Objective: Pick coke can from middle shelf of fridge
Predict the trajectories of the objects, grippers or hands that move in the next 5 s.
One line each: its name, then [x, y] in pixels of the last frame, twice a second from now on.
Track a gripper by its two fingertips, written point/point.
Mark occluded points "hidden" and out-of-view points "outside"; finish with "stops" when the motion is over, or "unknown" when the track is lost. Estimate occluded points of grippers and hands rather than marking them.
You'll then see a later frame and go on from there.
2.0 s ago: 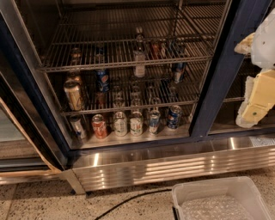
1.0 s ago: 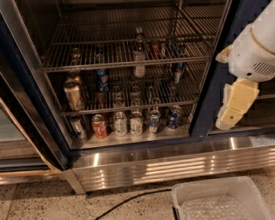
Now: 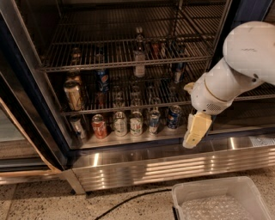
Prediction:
robot gripper with yellow fingers: [187, 146]/[185, 88] [185, 148]/[184, 90] [182, 153]/[185, 97] [174, 149]/[187, 97] [171, 142]/[191, 96] [169, 136]/[194, 94] [167, 133]/[193, 93] [160, 121]/[189, 85] [157, 111]/[190, 81] [155, 103]/[191, 79] [155, 100]/[188, 79]

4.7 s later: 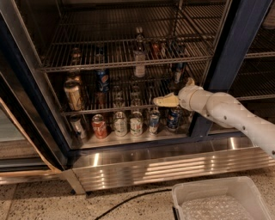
robot gripper with yellow fingers: [154, 101]/[190, 79] [155, 100]/[188, 79] [154, 97]/[184, 78] [151, 93]/[180, 75] [150, 87]/[174, 71] [149, 83]/[171, 70] [149, 81]/[170, 70] [147, 78]/[168, 68] [145, 73]/[165, 63] [144, 69]/[163, 60] [145, 65]/[163, 57]

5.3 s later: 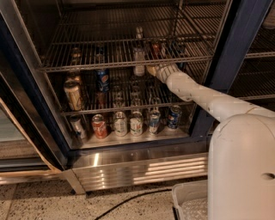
robot gripper with yellow fingers: [146, 62]/[163, 56] [146, 65]/[165, 57] [147, 67]/[168, 59] [147, 68]/[166, 59] [146, 69]/[165, 60] [146, 69]/[164, 60] [149, 67]/[161, 61] [148, 67]/[162, 60] [147, 68]/[163, 60] [145, 66]/[162, 58] [146, 63]/[161, 56]

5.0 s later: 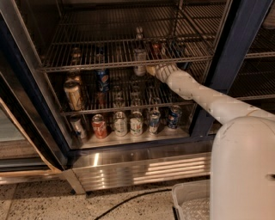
robot gripper with yellow fingers: [146, 63]/[161, 56] [149, 61]/[162, 56] [150, 61]/[162, 55] [150, 59]/[163, 54] [147, 56]/[164, 52] [146, 55]/[164, 50] [147, 55]/[165, 50] stops

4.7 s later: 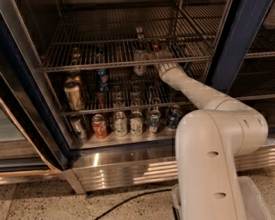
clear water bottle: [139, 48] [138, 48] [137, 48] [137, 48] [137, 48] [137, 48] [129, 54] [121, 59] stops
blue pepsi can: [100, 53] [100, 53] [100, 53] [100, 53] [100, 53] [100, 53] [97, 52] [95, 52] hidden hidden hidden
robot gripper with yellow fingers: [146, 54]/[163, 49] [145, 53]/[163, 49] [144, 53]/[162, 48] [144, 52]/[162, 48] [144, 52]/[162, 48] [144, 52]/[161, 48] [147, 51]/[160, 48] [149, 50]/[159, 47] stops

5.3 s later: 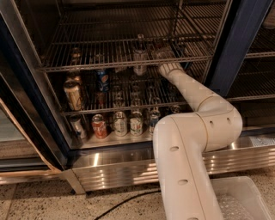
red coke can: [157, 49] [158, 49] [158, 49] [158, 49] [159, 50] [160, 52] [161, 53] [162, 54] [164, 56] [163, 58] [162, 61]
robot gripper with yellow fingers: [152, 50]/[162, 47] [152, 50]/[163, 47] [152, 50]/[163, 47] [152, 50]/[164, 47] [153, 52]/[165, 49] [154, 54]/[166, 50] [155, 55]/[166, 52] [156, 57]/[168, 53] [158, 59]/[169, 55] [157, 61]/[168, 56] [155, 64]/[167, 58]

